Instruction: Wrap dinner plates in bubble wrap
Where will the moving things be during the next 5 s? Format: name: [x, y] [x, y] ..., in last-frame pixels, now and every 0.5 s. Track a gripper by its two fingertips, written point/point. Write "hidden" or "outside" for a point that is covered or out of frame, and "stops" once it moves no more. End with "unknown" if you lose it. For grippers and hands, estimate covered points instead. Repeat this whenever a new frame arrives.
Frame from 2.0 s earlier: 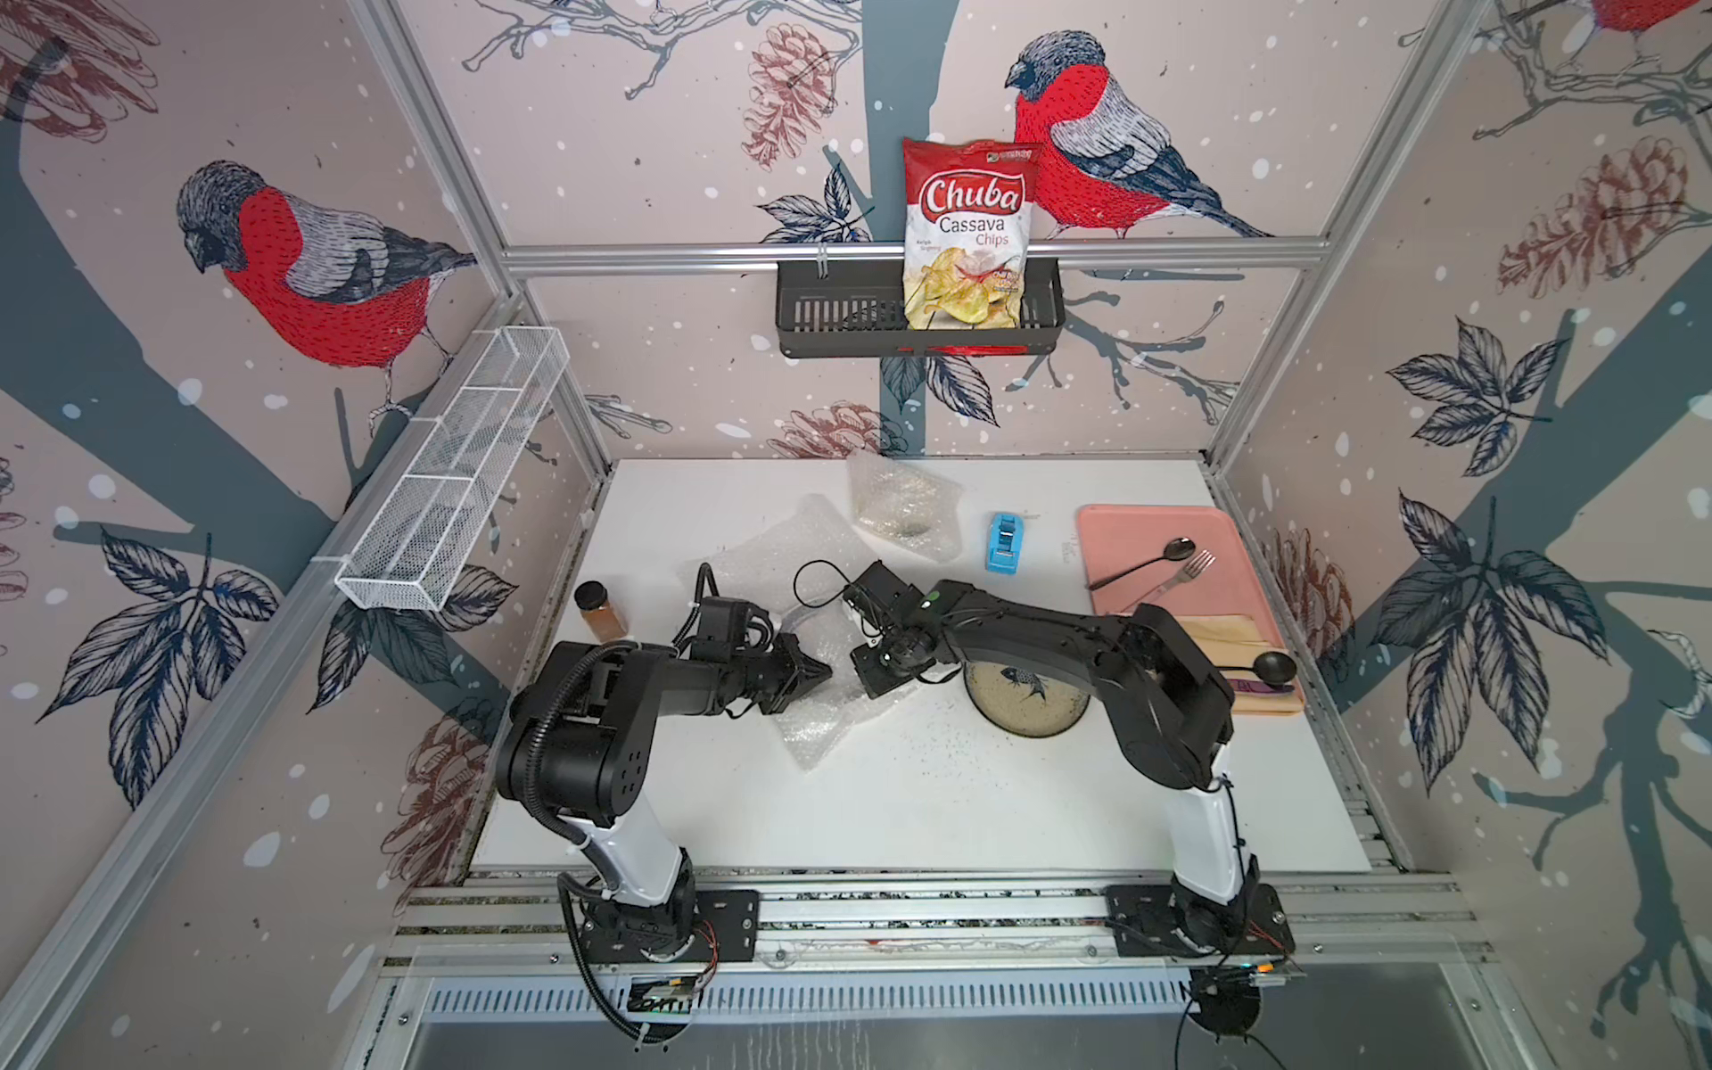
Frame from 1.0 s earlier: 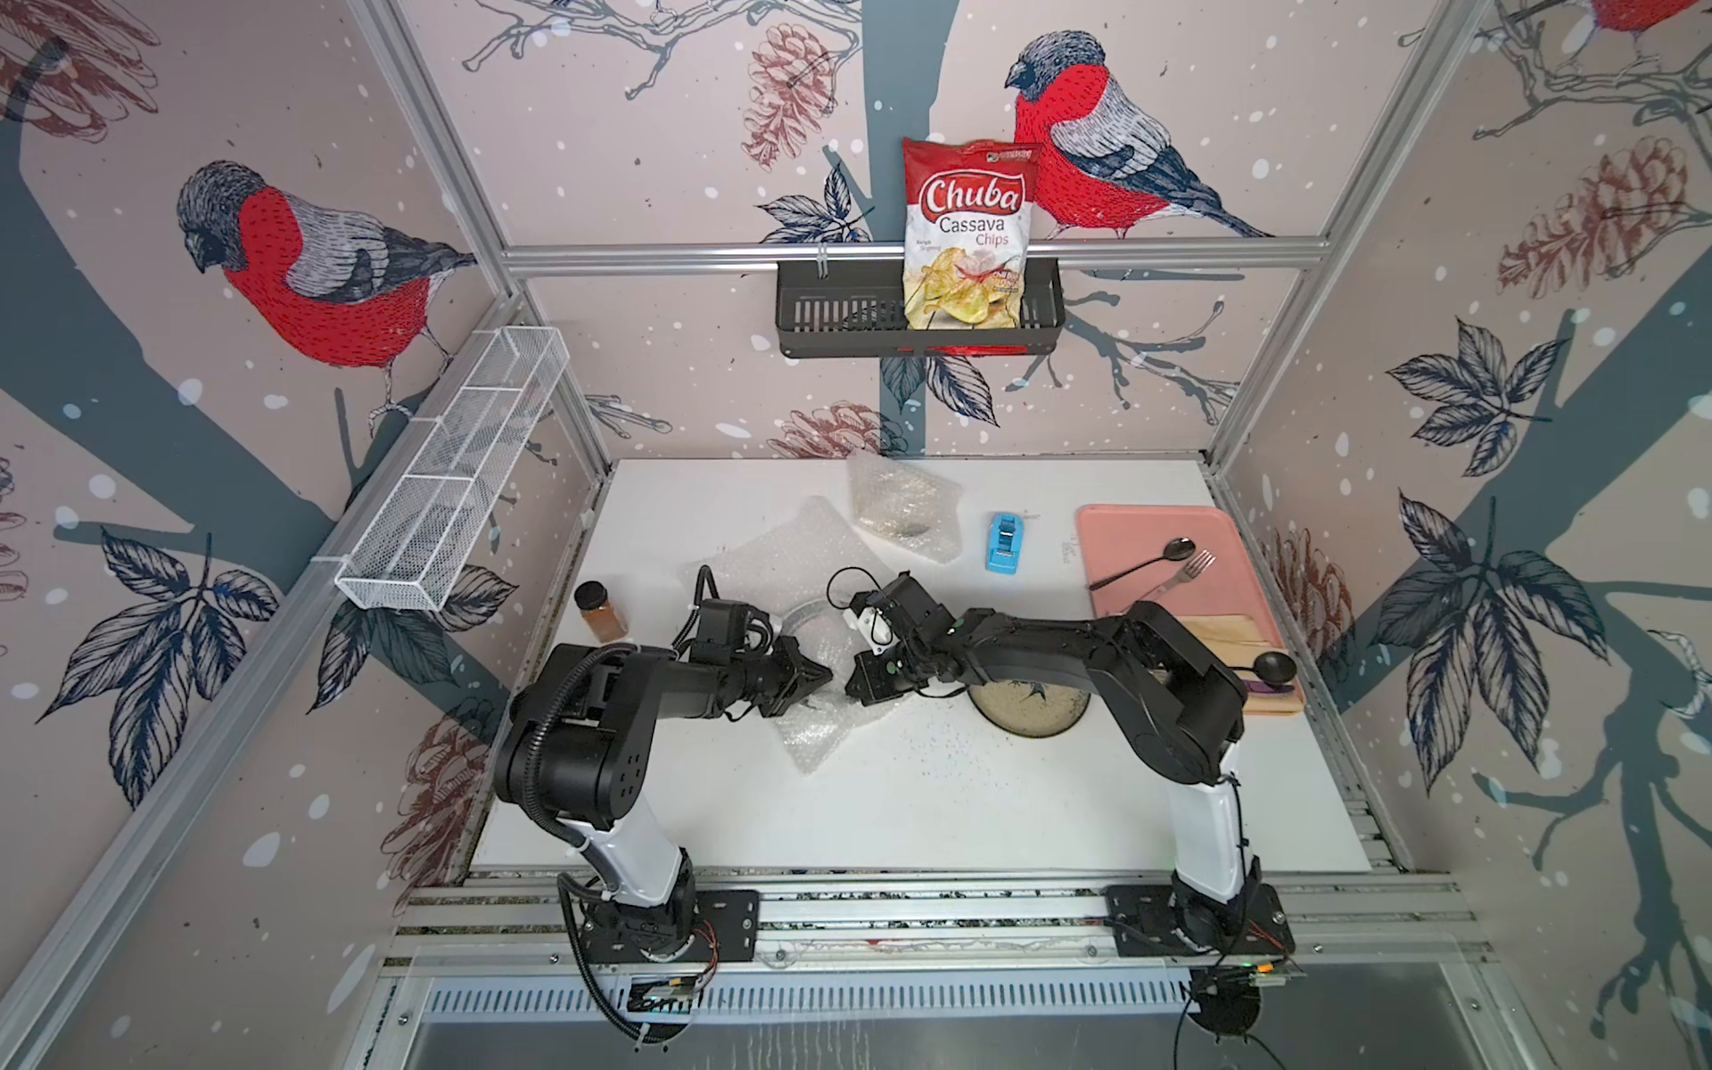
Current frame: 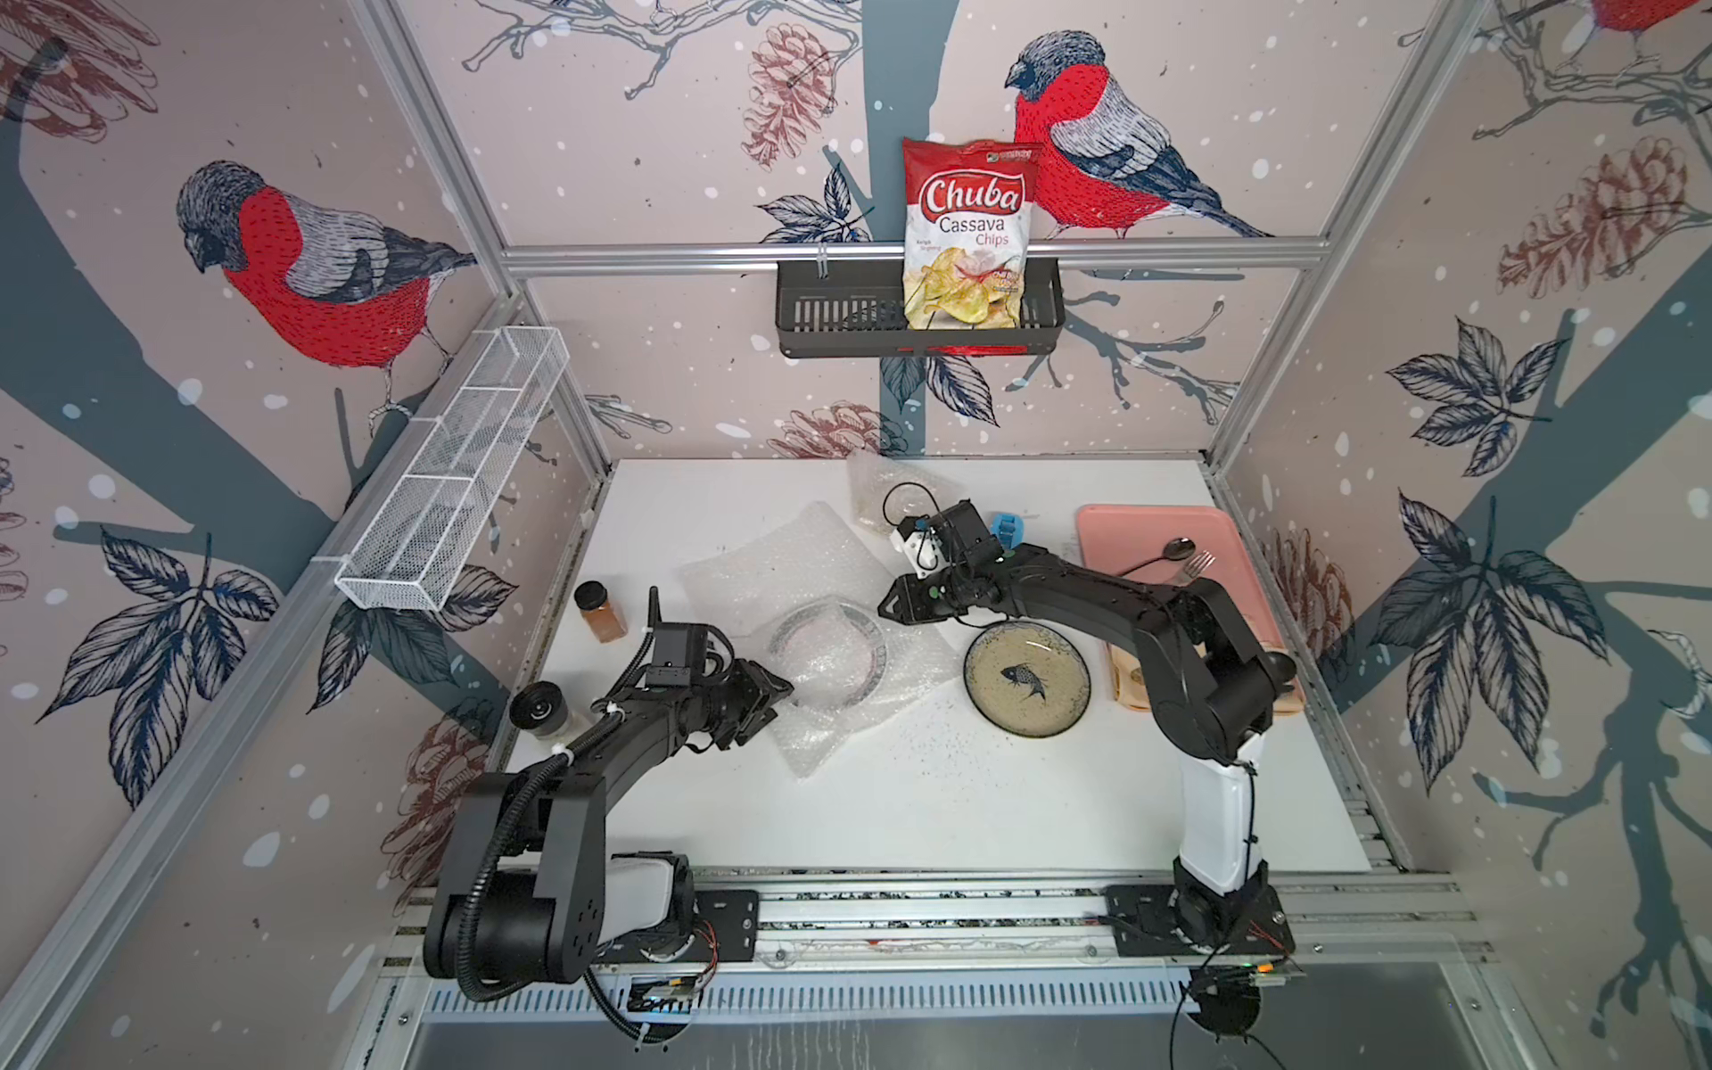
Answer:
bubble-wrapped grey-rimmed plate: [827, 655] [827, 655] [821, 655] [824, 655] [827, 658] [827, 658] [827, 658] [840, 655] [827, 647] [781, 565] [737, 495]
robot's left gripper: [775, 709]/[791, 686] [784, 715]/[800, 689] [792, 702]/[803, 684] [790, 700]/[802, 682] [784, 694]/[799, 675] [785, 708]/[801, 688] [795, 704]/[804, 691] [803, 692]/[803, 692] [791, 681]/[792, 680] [759, 611]/[760, 609] [721, 518]/[721, 517]
robot's right gripper: [879, 612]/[892, 610] [858, 619]/[870, 617] [855, 628]/[861, 627] [855, 629]/[862, 628] [855, 634]/[863, 633] [861, 621]/[871, 620] [861, 628]/[870, 627] [863, 628]/[870, 627] [878, 601]/[886, 601] [906, 580]/[914, 580] [910, 594]/[917, 594]

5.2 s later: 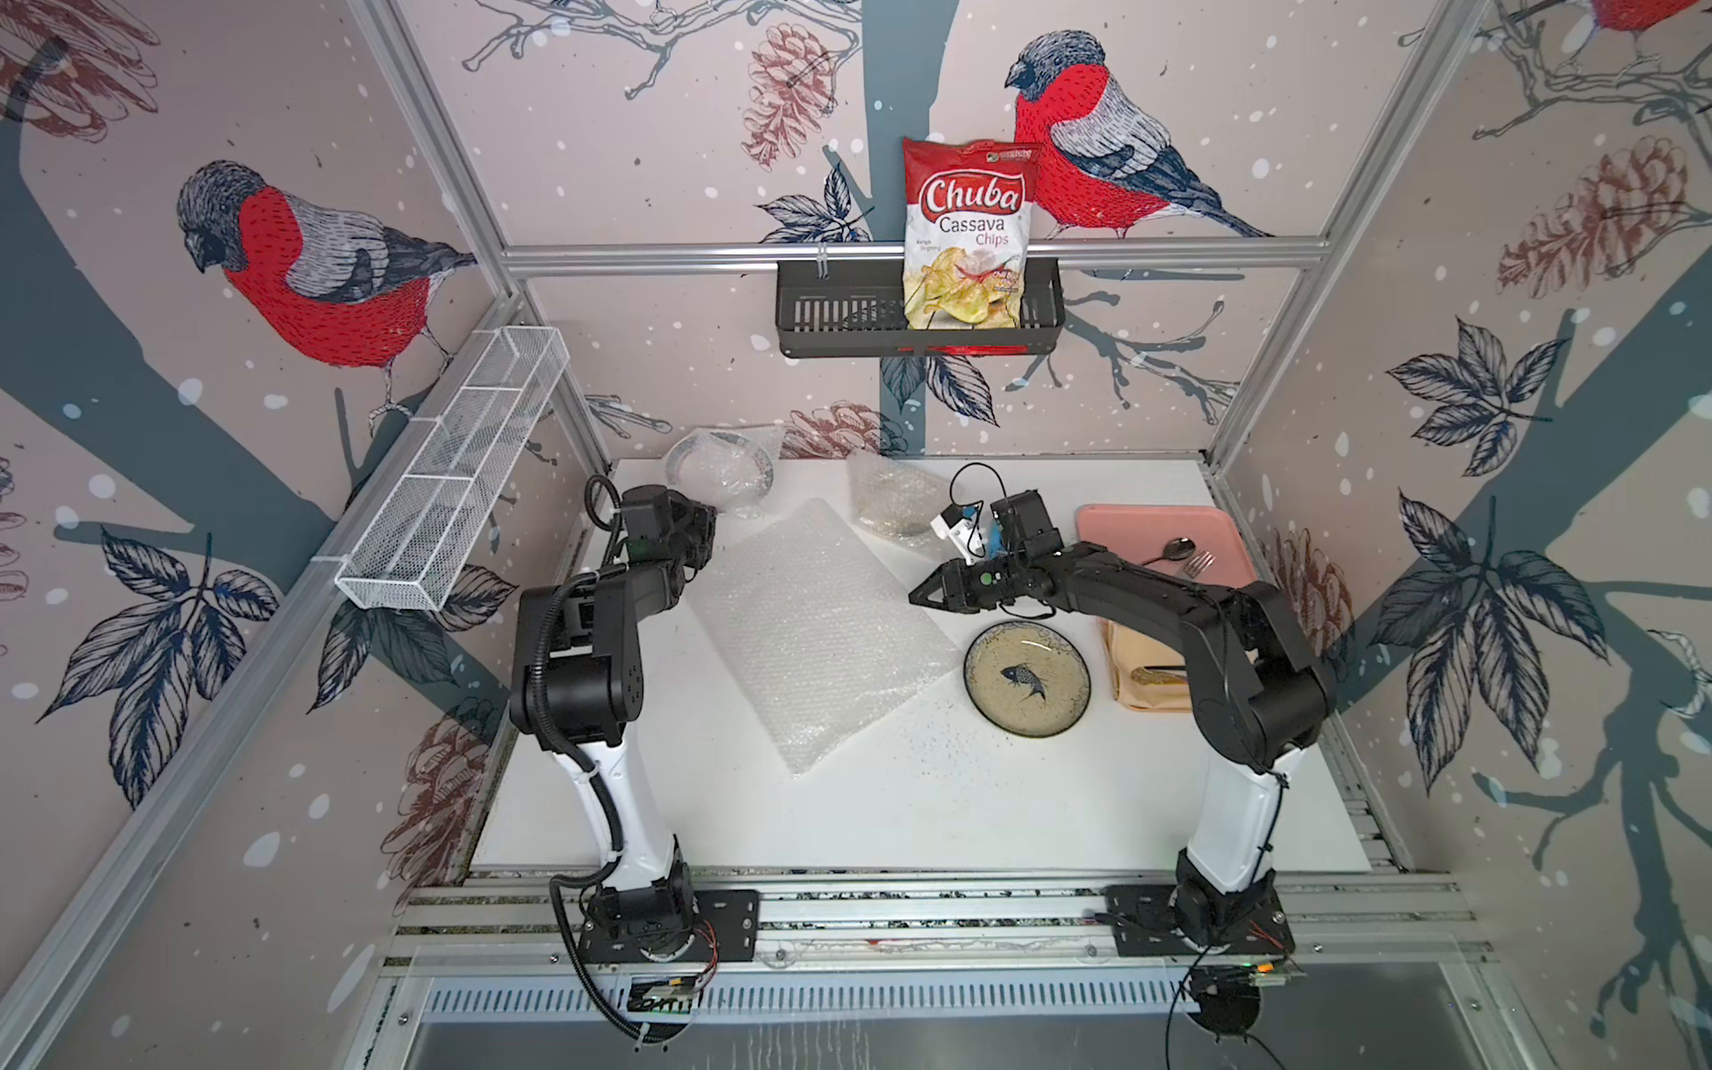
bubble-wrapped grey-rimmed plate: [720, 471] [698, 491] [681, 506] stops
beige plate with fish motif: [1027, 679] [1027, 679] [1027, 679] [1027, 679] [1027, 679] [965, 648] [902, 617] [841, 606] [811, 614] stops
robot's left gripper: [711, 508]/[711, 507] [682, 538]/[682, 537] [683, 567]/[681, 537] [710, 580]/[717, 548] [787, 631]/[803, 602] [793, 651]/[811, 623] [746, 681]/[764, 651] [725, 714]/[742, 682] [730, 725]/[747, 693] [760, 763]/[778, 733] [791, 763]/[803, 745]
robot's right gripper: [911, 598]/[918, 599] [928, 597]/[935, 598] [956, 585]/[966, 587] [1047, 626]/[1070, 634] [1075, 688]/[1097, 698] [1065, 682]/[1068, 684] [994, 626]/[997, 627] [871, 592]/[874, 592] [854, 609]/[858, 609] [863, 612]/[877, 614] [901, 643]/[911, 645]

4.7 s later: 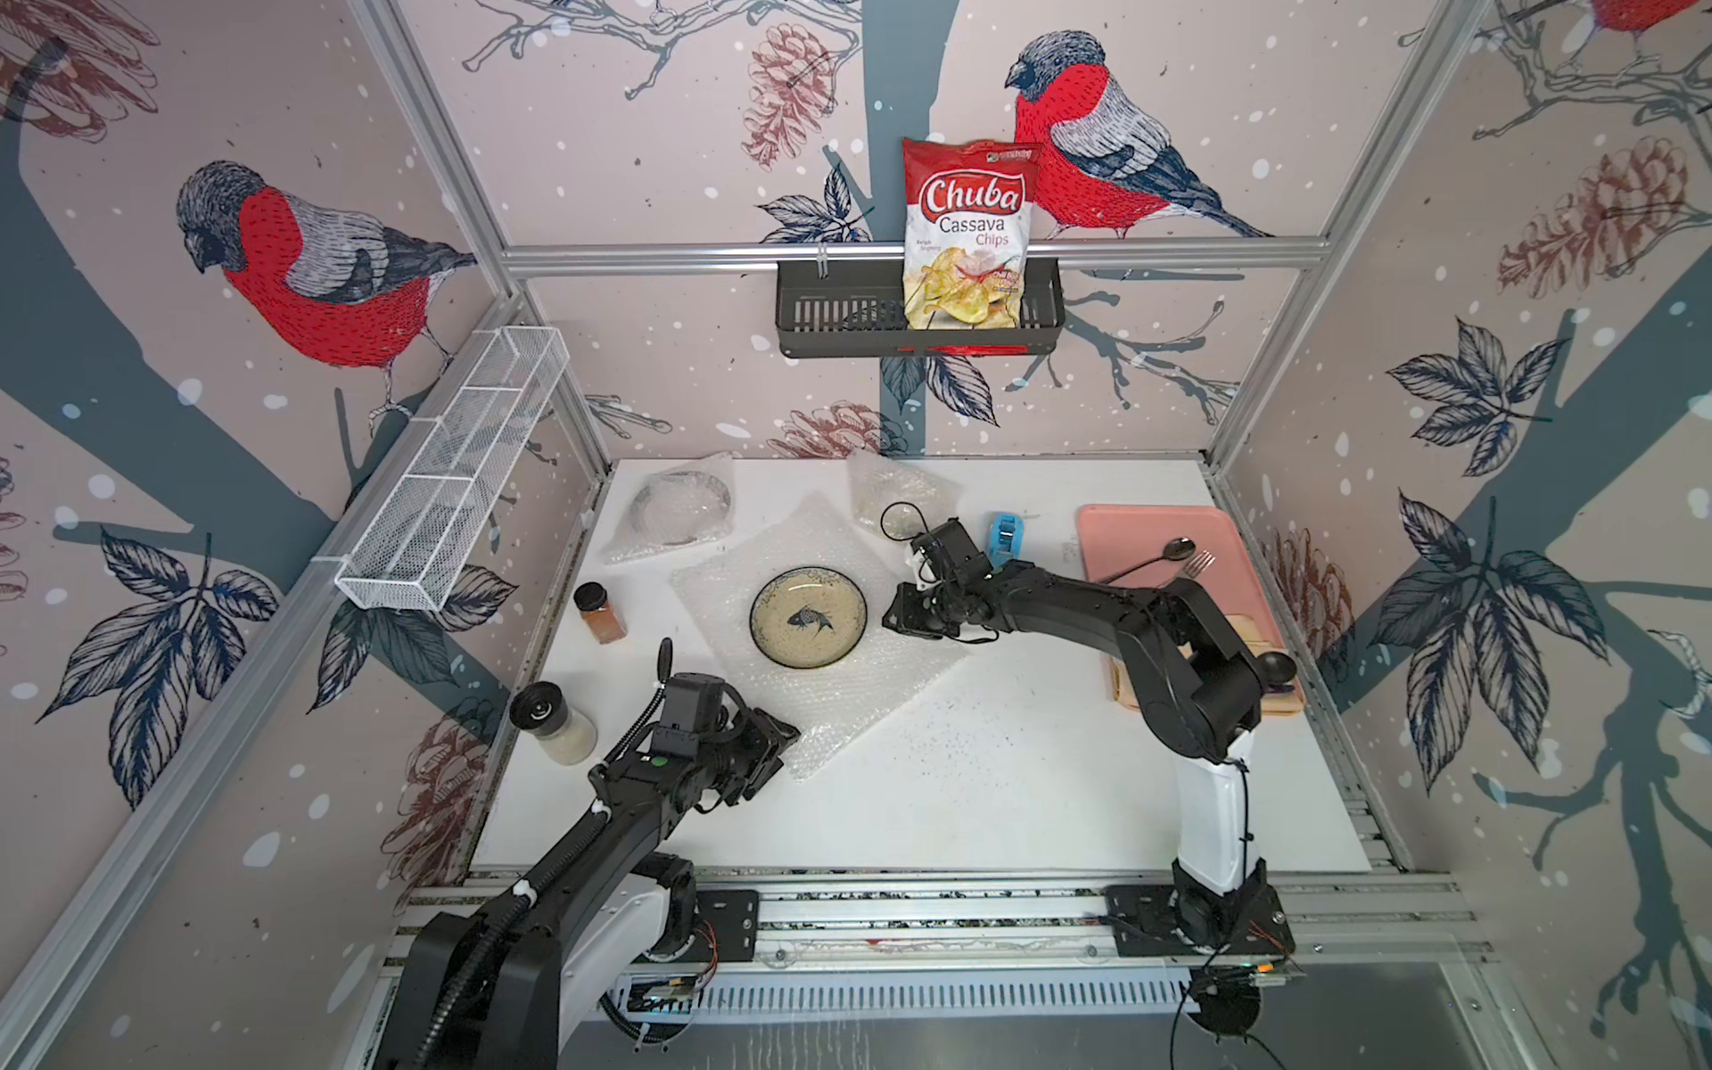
bubble wrap sheet: [813, 631] [813, 631] [818, 631] [821, 621] [816, 602] [810, 597] [797, 592] [790, 591] stops
robot's left gripper: [779, 762]/[796, 734] [797, 766]/[804, 756] [804, 745]/[804, 745] [815, 694]/[815, 694] [812, 614]/[812, 614] [811, 620]/[811, 620] [815, 619]/[815, 619] [821, 618]/[821, 618] [802, 624]/[811, 612] [689, 636]/[703, 608] [674, 603]/[688, 578]
robot's right gripper: [883, 621]/[895, 623] [904, 649]/[914, 651] [914, 673]/[923, 675] [922, 647]/[940, 651] [953, 653]/[978, 659] [936, 650]/[961, 660] [904, 609]/[904, 609] [817, 590]/[818, 590] [820, 605]/[820, 606] stops

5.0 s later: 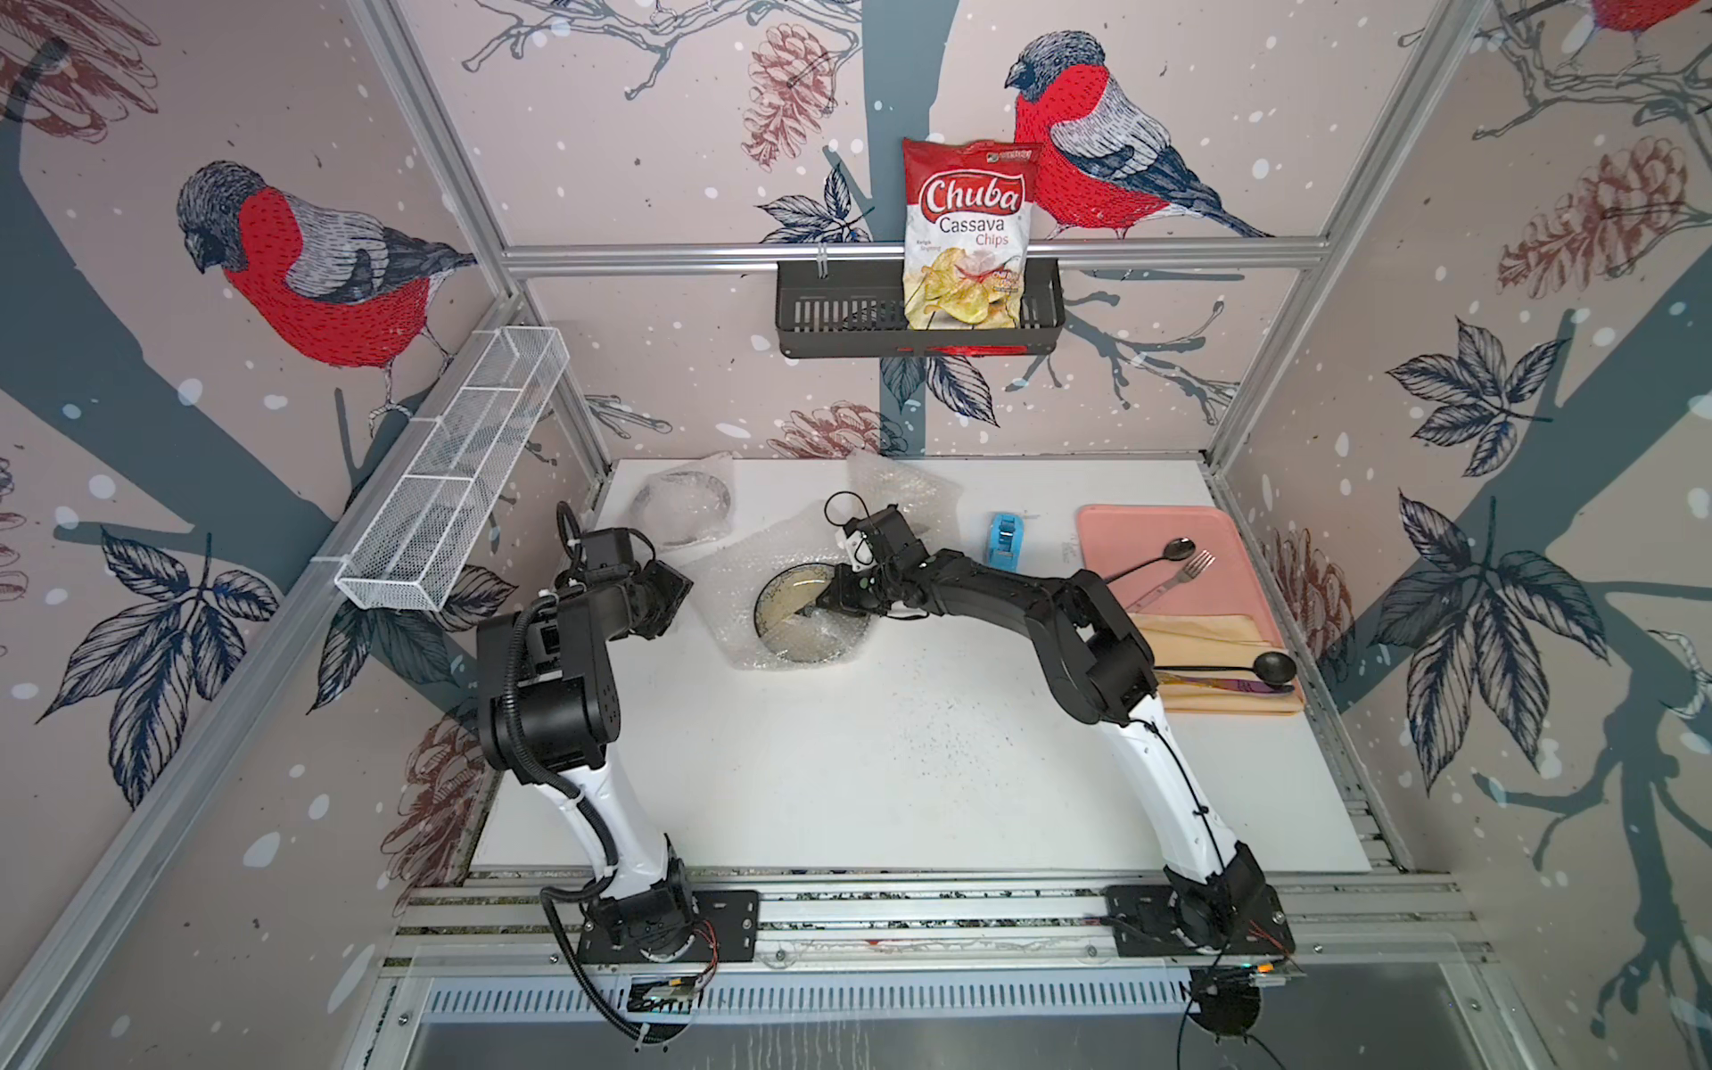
beige plate with fish motif: [813, 613] [813, 613] [815, 613] [819, 615] [824, 619] [831, 620] [832, 621] [834, 638] stops
bubble wrap sheet: [781, 591] [789, 591] [803, 593] [813, 597] [818, 600] [823, 602] [824, 604] [845, 620] stops
robot's left gripper: [673, 606]/[688, 581] [699, 580]/[703, 572] [746, 546]/[746, 546] [820, 608]/[820, 608] [836, 620]/[836, 620] [844, 620]/[844, 620] [845, 623]/[845, 623] [846, 636]/[846, 636] stops
robot's right gripper: [819, 606]/[819, 606] [823, 605]/[823, 605] [824, 607]/[824, 607] [824, 608]/[825, 609] [839, 595]/[845, 596] [868, 558]/[885, 563] [849, 557]/[857, 559] [864, 588]/[864, 588] [902, 579]/[922, 585] [950, 644]/[985, 655] [932, 628]/[934, 629]

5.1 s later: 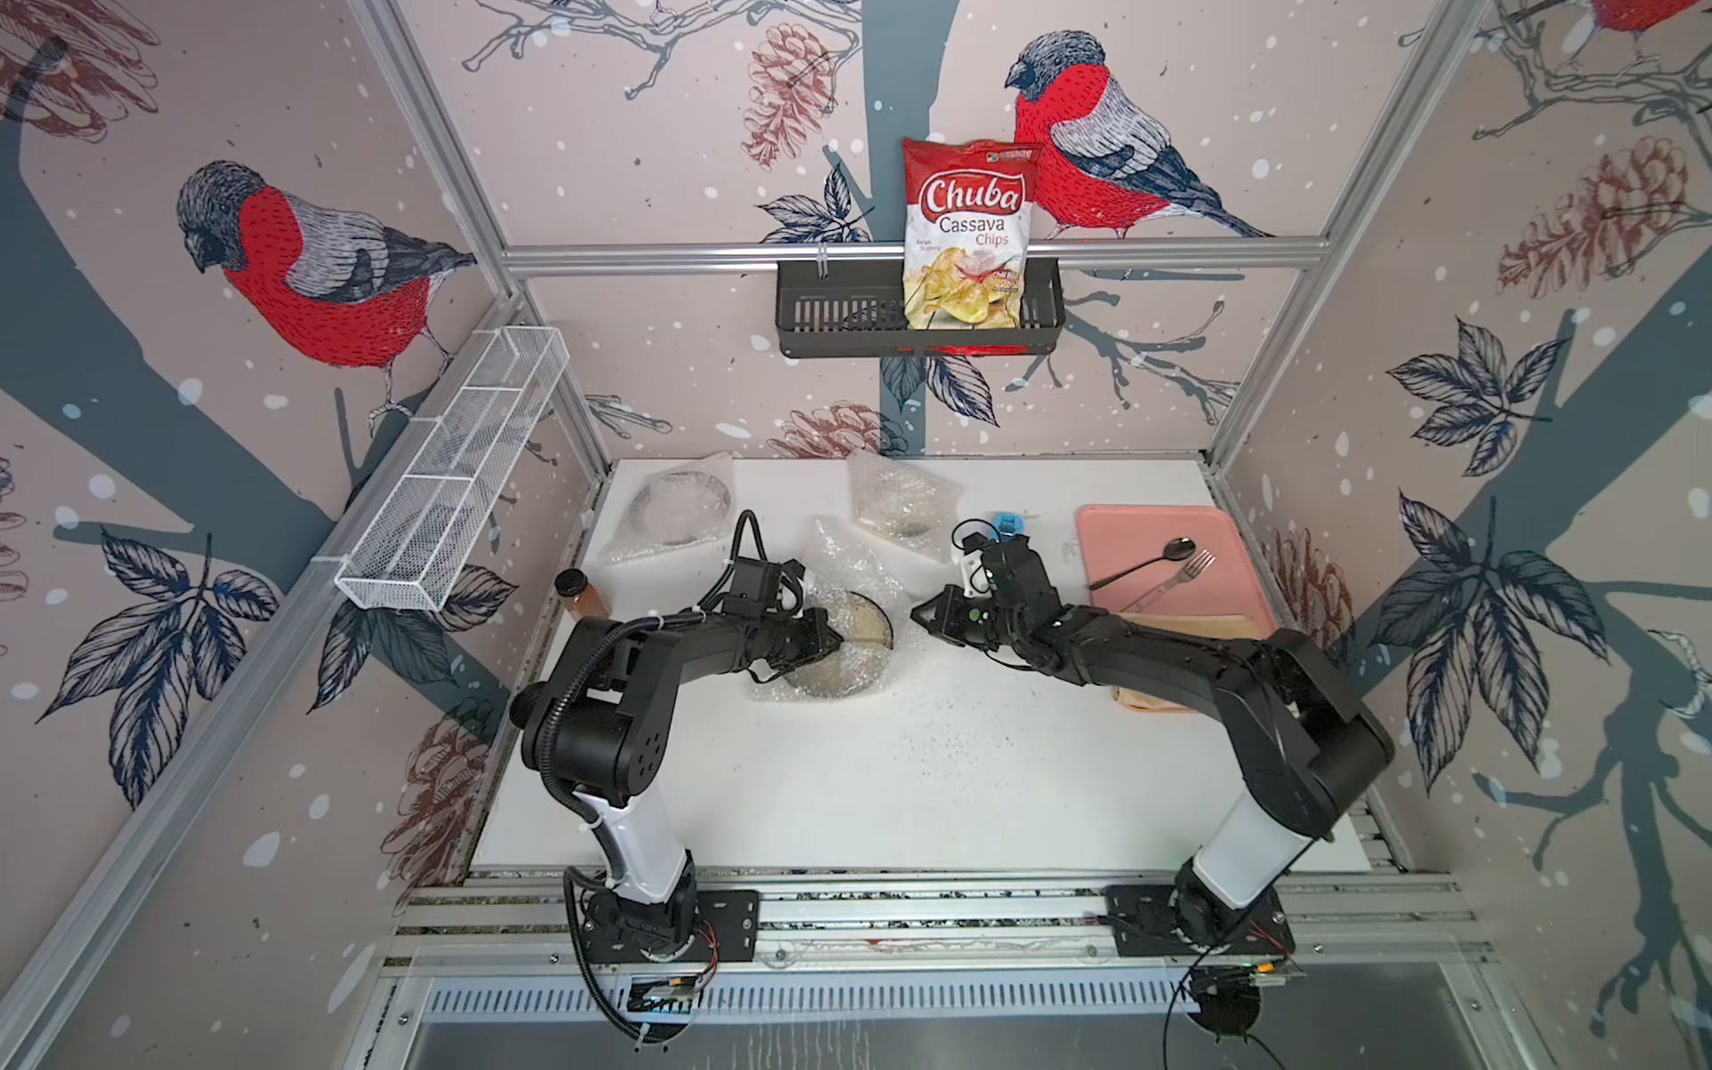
robot's right gripper: [913, 613]/[914, 613] [830, 610]/[830, 610] [809, 623]/[829, 630] [808, 621]/[828, 629] [807, 620]/[827, 628] [807, 609]/[826, 618] [839, 559]/[856, 563] [834, 540]/[853, 533] [807, 559]/[822, 551] [818, 559]/[819, 559] [825, 601]/[825, 601]

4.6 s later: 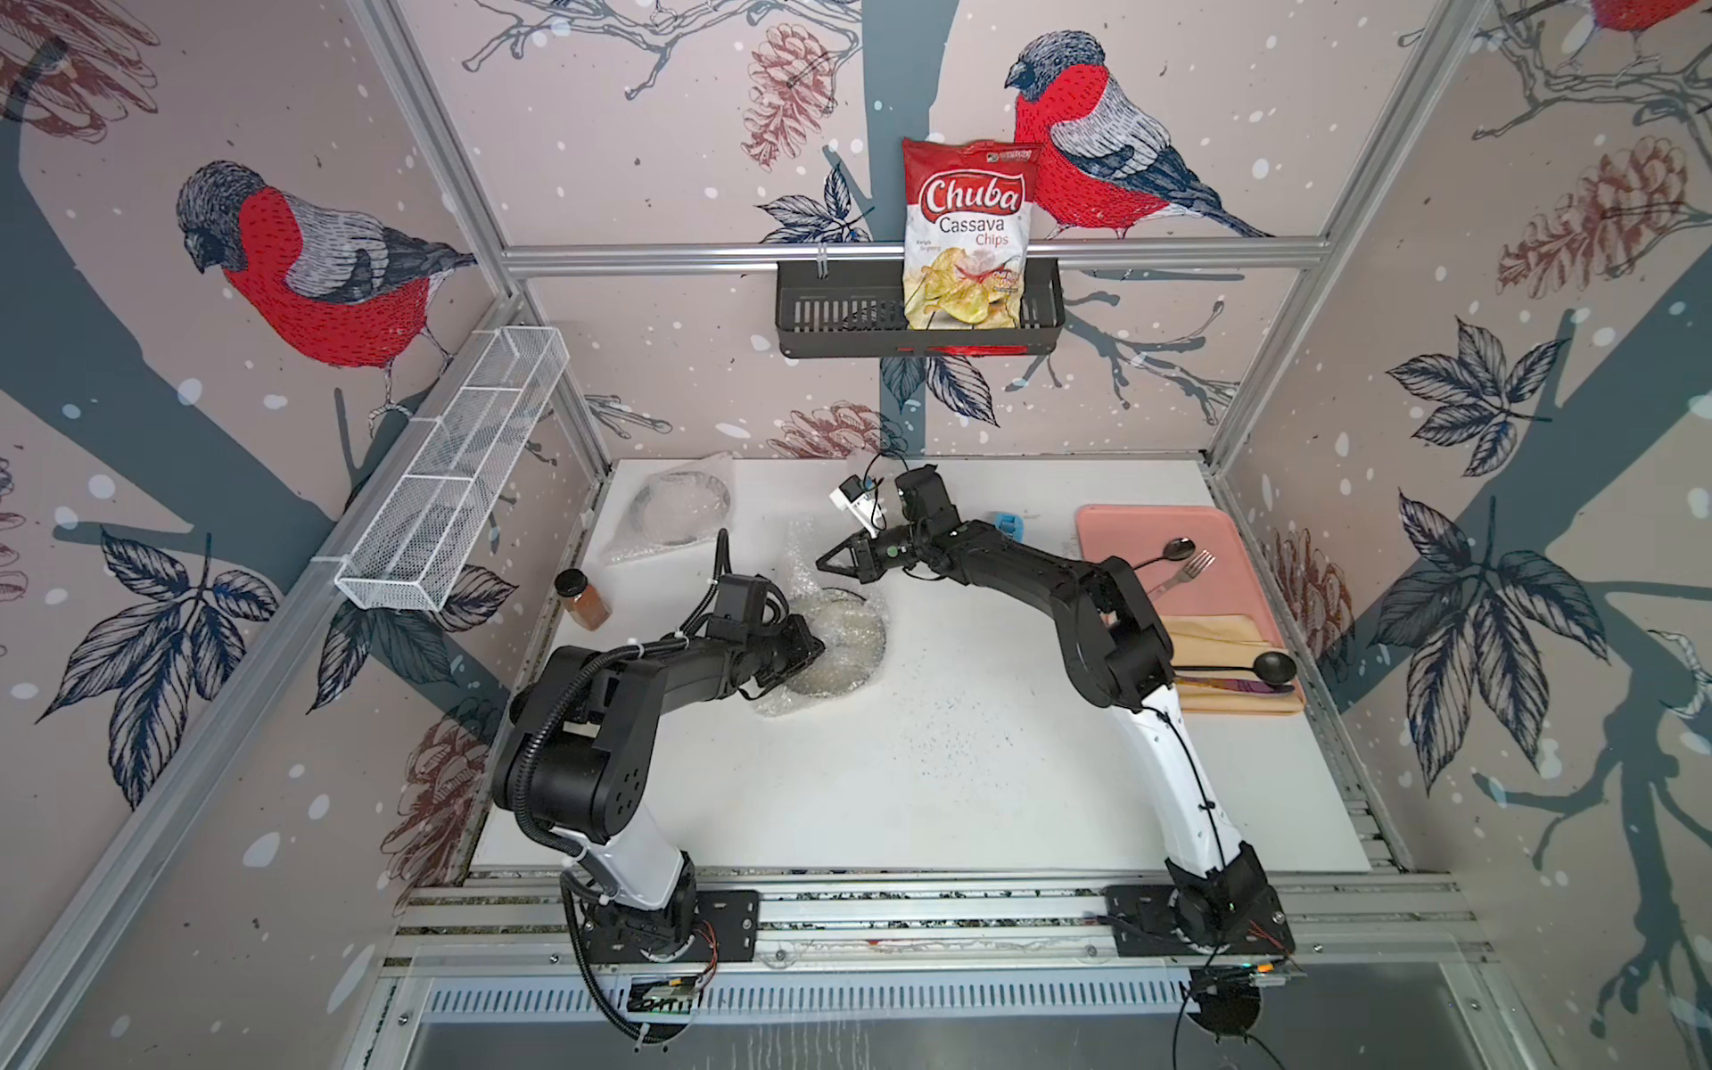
robot's left gripper: [818, 650]/[821, 648] [816, 651]/[818, 649] [813, 650]/[822, 643] [828, 626]/[841, 613] [836, 622]/[844, 614] [832, 643]/[832, 643] [832, 658]/[832, 658] [838, 667]/[838, 667] [837, 662]/[846, 652] [831, 633]/[832, 631] [839, 658]/[839, 658]
robot's right gripper: [817, 565]/[817, 565] [826, 607]/[826, 607] [836, 645]/[836, 645] [838, 644]/[838, 644] [836, 645]/[836, 644] [843, 658]/[852, 647] [853, 612]/[861, 606] [822, 609]/[826, 608] [839, 651]/[842, 650] [841, 656]/[844, 655] [841, 637]/[846, 636]

